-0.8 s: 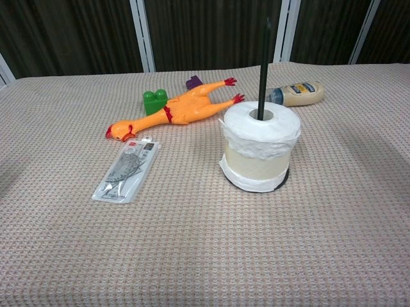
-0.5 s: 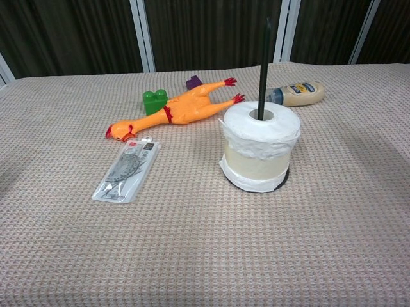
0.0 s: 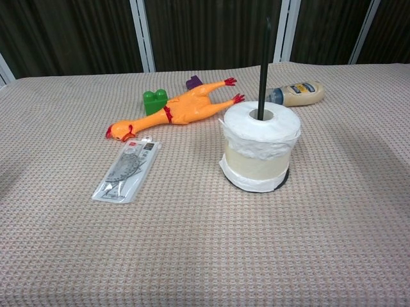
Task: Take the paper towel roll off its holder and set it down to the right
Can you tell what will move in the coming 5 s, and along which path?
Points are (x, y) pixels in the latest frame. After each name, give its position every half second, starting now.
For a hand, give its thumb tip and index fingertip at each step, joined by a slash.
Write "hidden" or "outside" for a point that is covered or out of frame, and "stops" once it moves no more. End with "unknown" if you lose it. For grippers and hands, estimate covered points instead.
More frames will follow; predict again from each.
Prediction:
white paper towel roll: (260, 146) (260, 146) (260, 146) (260, 146) (258, 145) (256, 143) (258, 138) (246, 78) (269, 2) (338, 36) (390, 79)
black wire paper towel holder: (260, 118) (260, 118) (260, 118) (260, 118) (259, 118) (257, 116) (257, 116) (236, 116) (221, 124) stops
five-fingered robot hand: outside outside (350, 145)/(335, 83) (313, 152)/(299, 94) (281, 154)/(273, 100) (266, 151)/(268, 101) (265, 146)/(270, 98) (258, 90)/(268, 29) outside outside outside

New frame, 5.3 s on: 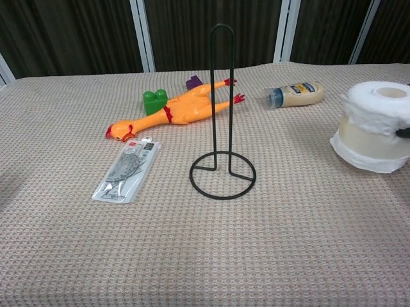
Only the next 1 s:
white paper towel roll: (377, 126) (367, 140) (367, 140)
five-fingered robot hand: (397, 133)/(404, 88) (403, 131)/(392, 75) outside

